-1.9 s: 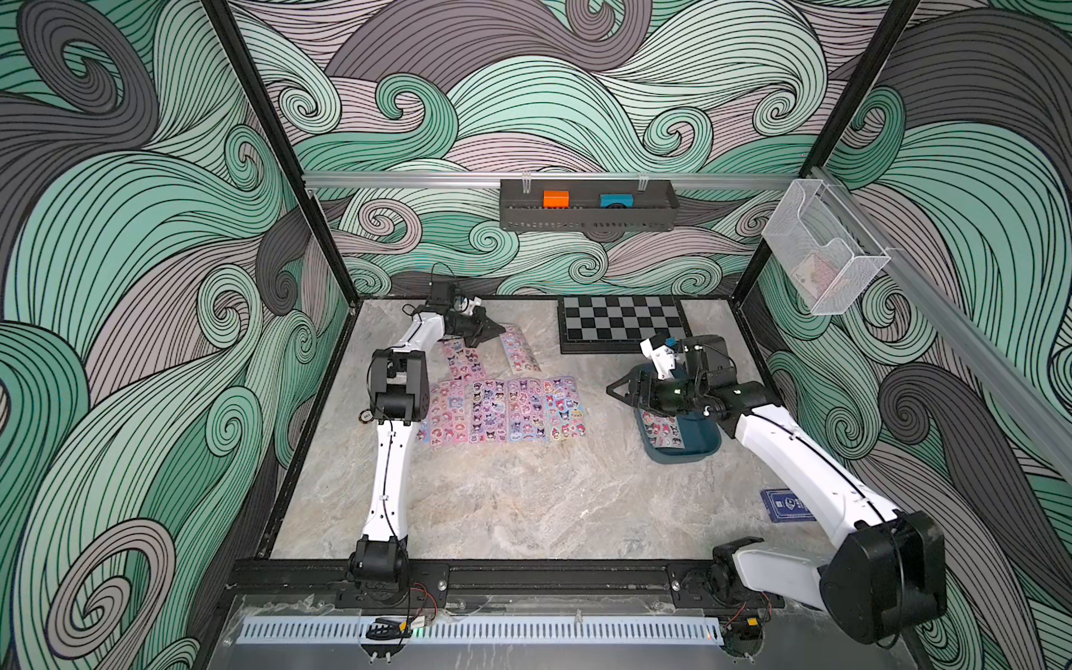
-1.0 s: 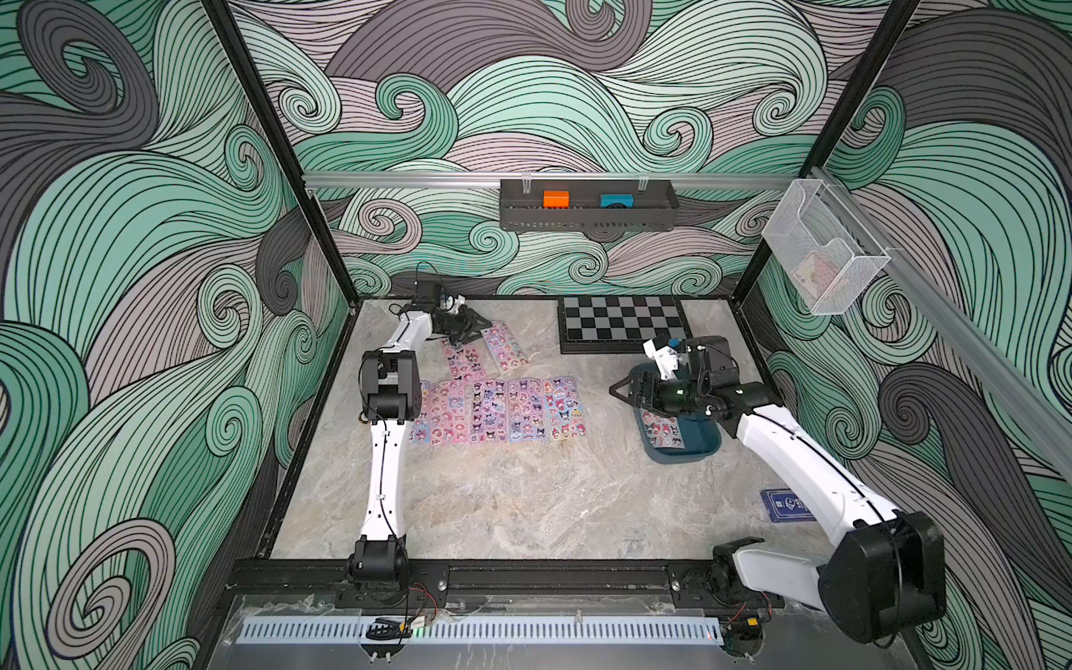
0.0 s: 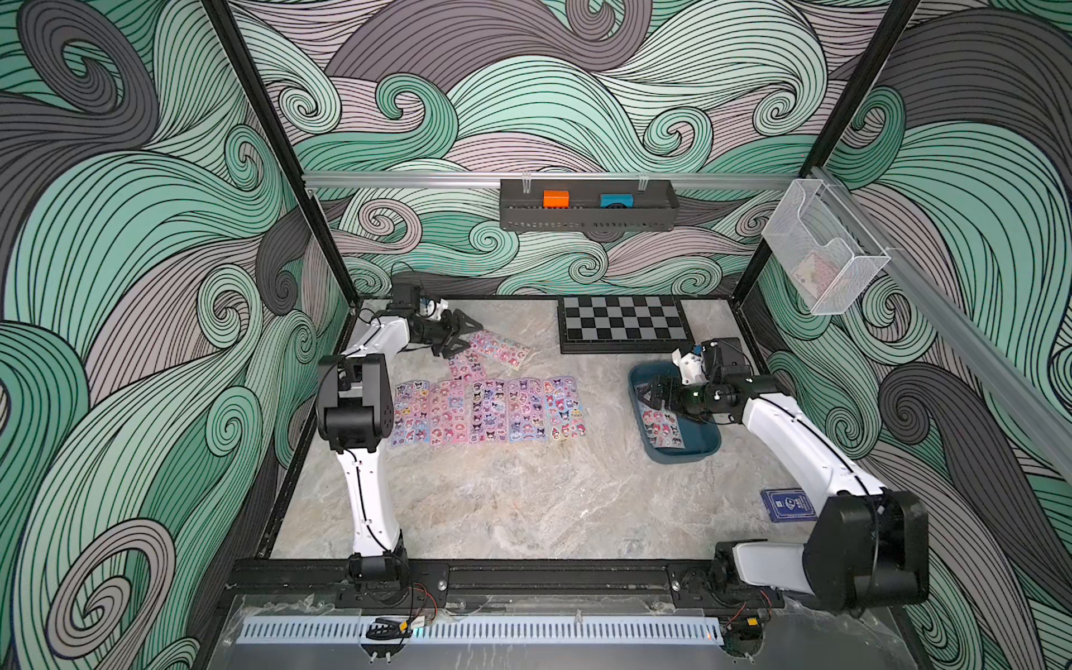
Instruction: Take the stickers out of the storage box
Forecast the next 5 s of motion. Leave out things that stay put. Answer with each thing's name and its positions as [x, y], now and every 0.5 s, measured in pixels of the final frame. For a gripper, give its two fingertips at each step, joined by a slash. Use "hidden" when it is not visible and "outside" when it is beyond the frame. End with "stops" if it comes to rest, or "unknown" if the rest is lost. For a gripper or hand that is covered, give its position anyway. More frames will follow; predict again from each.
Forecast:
white cartoon sticker sheet: [660, 415] [660, 415] [661, 414] [661, 412] [666, 408] [648, 401] [609, 397] [600, 395] [601, 385] [598, 380] [593, 380]
left gripper: [484, 327]/[469, 347] [506, 337]/[491, 353] [517, 334]/[501, 350] [529, 331]/[512, 347] [547, 329]/[531, 344] [557, 333]/[541, 346] [556, 332]/[541, 345] [556, 332]/[539, 347] [565, 345]/[549, 360] [591, 353]/[580, 368] [588, 349]/[576, 362]
right gripper: [638, 399]/[647, 385] [650, 405]/[657, 389] [650, 408]/[654, 392] [650, 411]/[650, 395] [657, 409]/[658, 402] [640, 402]/[642, 398] [603, 400]/[605, 397] [598, 400]/[600, 397] [603, 392]/[605, 389] [598, 384]/[600, 380] [601, 378]/[604, 374]

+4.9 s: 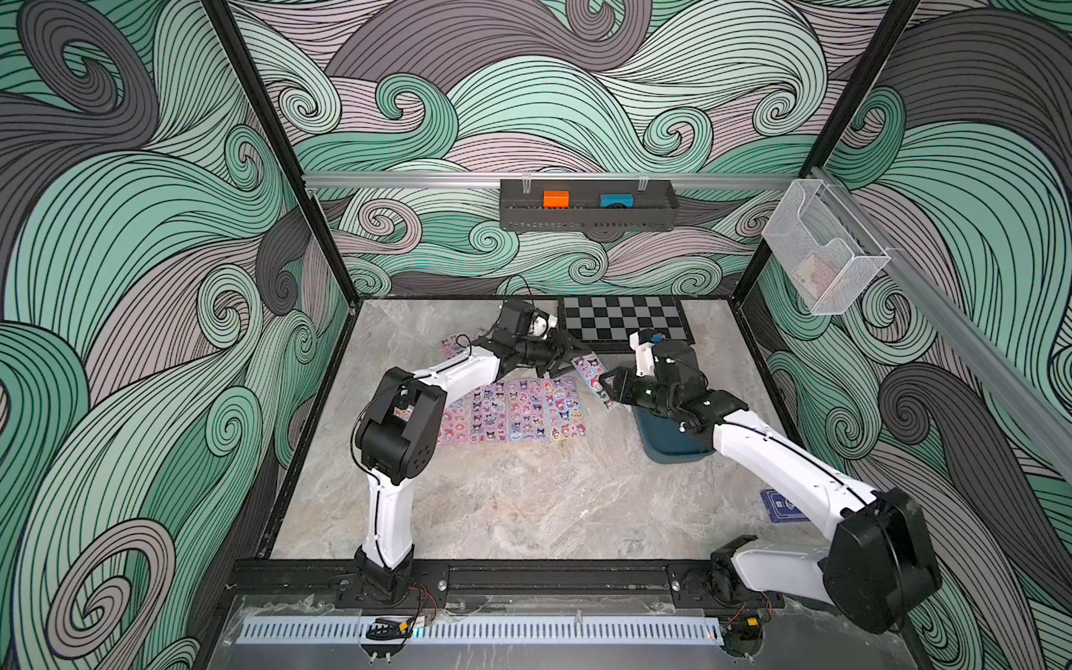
white cartoon sticker sheet: [595, 380] [590, 380] [583, 375] [580, 368] [582, 367] [582, 371] [589, 383] [597, 399] [602, 409] stops
left gripper: [588, 350]/[574, 365] [588, 347]/[582, 355] [586, 340]/[584, 344] [584, 333]/[583, 337] [585, 333]/[583, 336] [576, 337]/[574, 341] [556, 337]/[552, 351] [546, 337]/[541, 353] [544, 337]/[538, 353] [535, 340]/[525, 355] [483, 343]/[473, 357]
right gripper: [598, 380]/[600, 377] [611, 373]/[615, 368] [612, 370]/[617, 363] [597, 373]/[598, 364] [591, 372]/[589, 362] [592, 370]/[591, 366] [591, 385]/[591, 382] [596, 403]/[596, 399] [609, 411]/[610, 407] [613, 405]/[617, 398] [646, 398]/[649, 383]

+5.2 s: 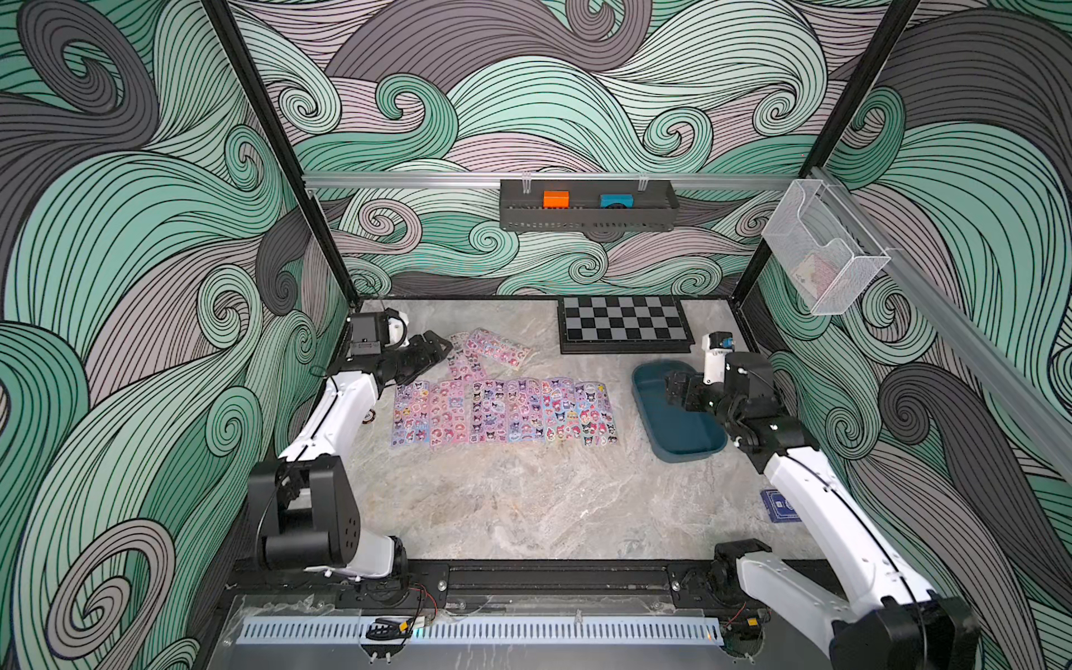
left gripper: [452, 343]/[442, 358] [420, 365]/[432, 389] [433, 379]/[438, 406] [445, 386]/[444, 414] stops
right gripper: [667, 395]/[668, 377] [673, 435]/[678, 410] [665, 415]/[672, 388] [661, 410]/[667, 382] [656, 408]/[661, 380] stops

